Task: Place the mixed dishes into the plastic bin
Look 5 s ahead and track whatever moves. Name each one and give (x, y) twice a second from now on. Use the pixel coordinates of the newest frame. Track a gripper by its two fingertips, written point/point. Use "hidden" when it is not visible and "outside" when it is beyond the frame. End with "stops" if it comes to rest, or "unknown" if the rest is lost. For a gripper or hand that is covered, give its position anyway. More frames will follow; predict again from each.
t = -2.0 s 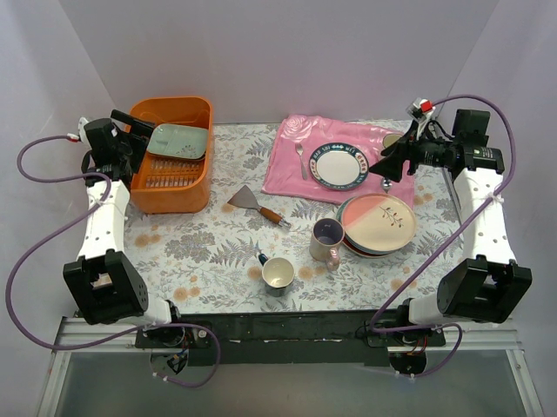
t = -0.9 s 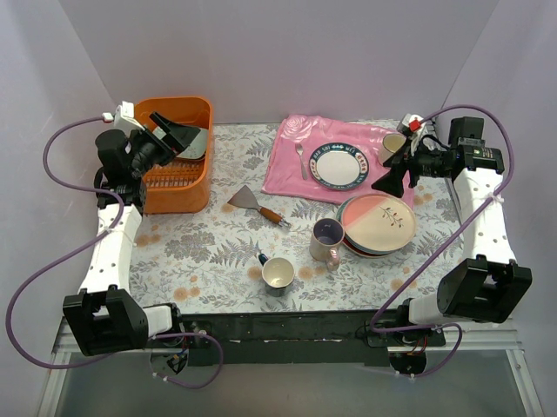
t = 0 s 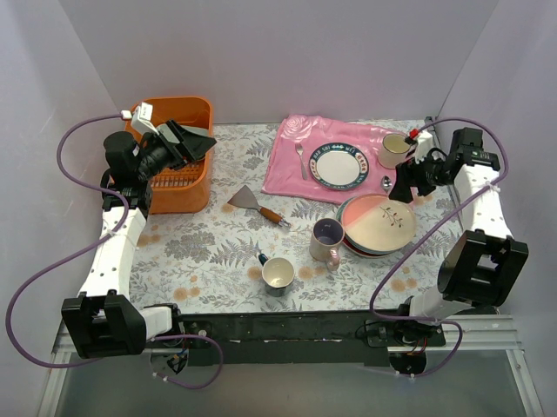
pink and cream plate with twig motif: (379, 222) (379, 222) (379, 222) (383, 221) (385, 219) (383, 213) (380, 203) (377, 202) (372, 211) stops
robot's left gripper: (198, 147)/(215, 139) (201, 149)/(217, 141) (203, 150)/(218, 142) (207, 153)/(220, 144) (210, 154)/(222, 144) (233, 155)/(243, 145) (266, 166)/(277, 154) (282, 173)/(294, 159) (289, 174)/(301, 160) stops
robot's right gripper: (389, 196)/(407, 185) (405, 205)/(418, 203) (408, 215)/(417, 216) (411, 216)/(411, 216) (422, 207)/(422, 207) (417, 199)/(417, 199) (415, 188)/(415, 188) (415, 174)/(415, 174) (414, 172)/(414, 172) (410, 187)/(415, 191) (404, 207)/(414, 214)

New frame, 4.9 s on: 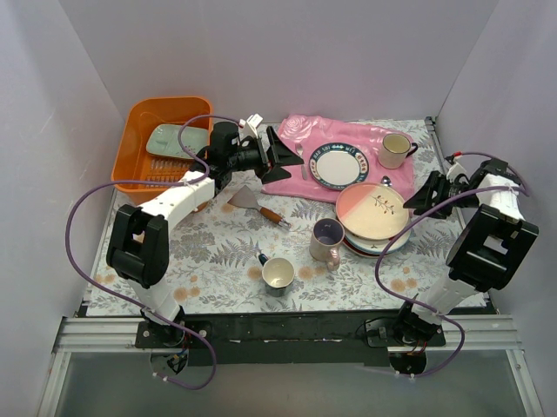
pink and cream plate with twig motif: (372, 211) (372, 211) (372, 211) (370, 209) (372, 196) (377, 176) (368, 168) (360, 168) (356, 168) (319, 157) (260, 128)
robot's left gripper: (291, 175)/(304, 161) (291, 176)/(303, 163) (291, 176)/(303, 163) (291, 177)/(303, 163) (291, 175)/(303, 162) (296, 170)/(305, 155) (318, 174)/(329, 160) (320, 172)/(333, 160) (332, 167)/(333, 165) (299, 166)/(301, 164) (236, 132)/(237, 130)
robot's right gripper: (404, 205)/(414, 212) (400, 214)/(409, 222) (395, 218)/(402, 225) (394, 221)/(395, 222) (399, 206)/(399, 207) (401, 189)/(401, 190) (393, 181)/(393, 182) (385, 180)/(385, 181) (381, 181)/(381, 182) (380, 173)/(380, 181) (381, 175)/(380, 178)

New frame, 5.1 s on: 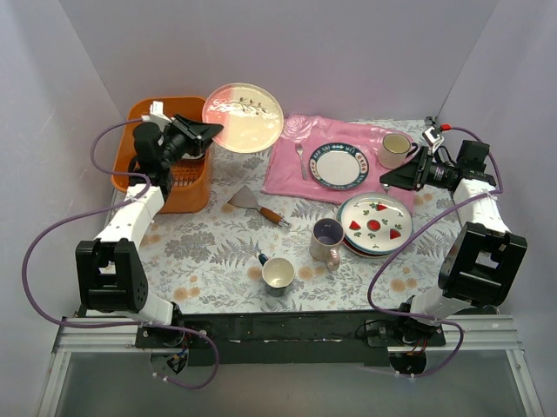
pink and cream plate with twig motif: (243, 118) (196, 112) (176, 111) (167, 117) (163, 122) (163, 127) (164, 131) (170, 135) (178, 139) stops
robot's left gripper: (221, 128)/(222, 125) (178, 126)/(178, 123) (159, 126)/(159, 123) (148, 131)/(148, 128) (146, 137)/(146, 134) (148, 143)/(148, 140) (148, 141)/(148, 137) (161, 142)/(161, 139) (163, 157)/(164, 137) (159, 164)/(165, 138) (158, 169)/(165, 142)

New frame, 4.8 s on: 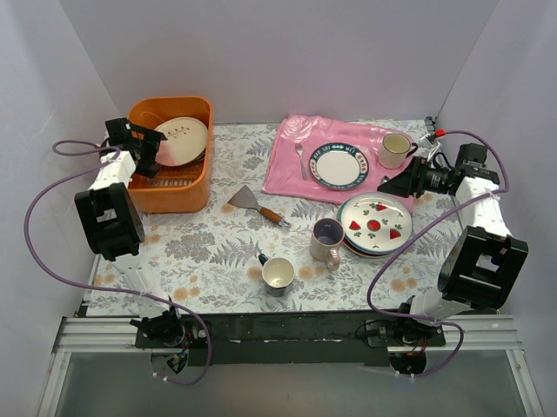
robot's left gripper: (158, 167)/(165, 140) (153, 169)/(162, 143) (147, 167)/(160, 141) (153, 152)/(167, 128) (192, 145)/(205, 126) (203, 154)/(214, 134) (208, 154)/(219, 134) (226, 156)/(237, 136) (262, 170)/(273, 149) (302, 192)/(316, 170) (322, 202)/(336, 184)
robot's right gripper: (378, 187)/(384, 186) (385, 187)/(396, 179) (386, 199)/(396, 185) (384, 216)/(388, 192) (374, 262)/(369, 241) (371, 257)/(369, 248) (370, 253)/(370, 249) (370, 250)/(370, 250) (366, 241)/(366, 241) (359, 235)/(359, 235) (357, 231)/(357, 231)

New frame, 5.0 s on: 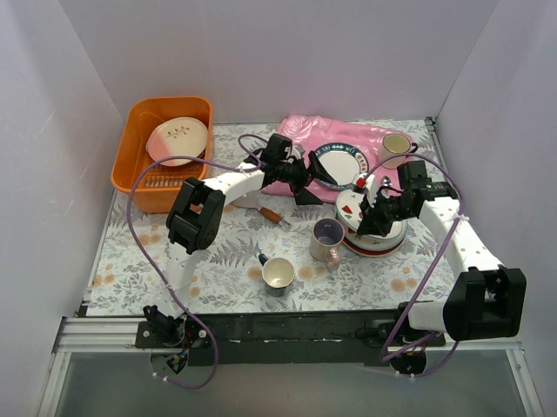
white watermelon plate with blue rim: (371, 214) (368, 209) (366, 207) (365, 200) (362, 190) (351, 175) (312, 143) (254, 110) (201, 96) (177, 105) (165, 110)
robot's left gripper: (323, 203)/(337, 185) (333, 202)/(345, 187) (339, 205)/(346, 195) (341, 201)/(343, 198) (345, 195)/(346, 192) (326, 177)/(327, 175) (289, 150)/(290, 148) (227, 124)/(227, 121) (184, 116)/(184, 113) (165, 125)/(164, 122) (154, 130)/(153, 127)
robot's right gripper: (357, 231)/(357, 231) (352, 225)/(352, 225) (347, 220)/(347, 220) (348, 217)/(348, 217) (349, 200)/(356, 183) (378, 157)/(389, 143) (388, 156)/(400, 147) (385, 166)/(396, 159) (384, 171)/(395, 163) stops

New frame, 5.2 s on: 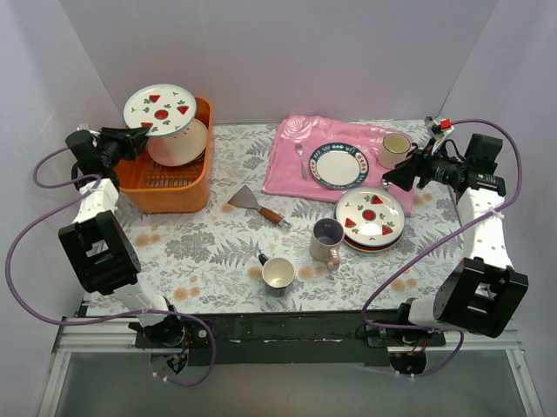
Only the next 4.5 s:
white watermelon plate with blue rim: (160, 110) (157, 111) (157, 118) (158, 128) (164, 131) (171, 134) (176, 138) stops
robot's left gripper: (149, 130)/(148, 127) (146, 131)/(145, 127) (146, 135)/(145, 132) (148, 146)/(148, 143) (155, 143)/(155, 140) (164, 147)/(164, 144) (167, 156)/(169, 143) (165, 166)/(170, 145) (163, 171)/(171, 149) (158, 180)/(170, 158)
robot's right gripper: (383, 174)/(395, 165) (383, 175)/(395, 166) (383, 176)/(394, 167) (382, 177)/(394, 168) (382, 178)/(394, 169) (383, 178)/(394, 169) (382, 178)/(394, 170) (382, 180)/(394, 171) (382, 180)/(394, 171) (381, 187)/(393, 176)

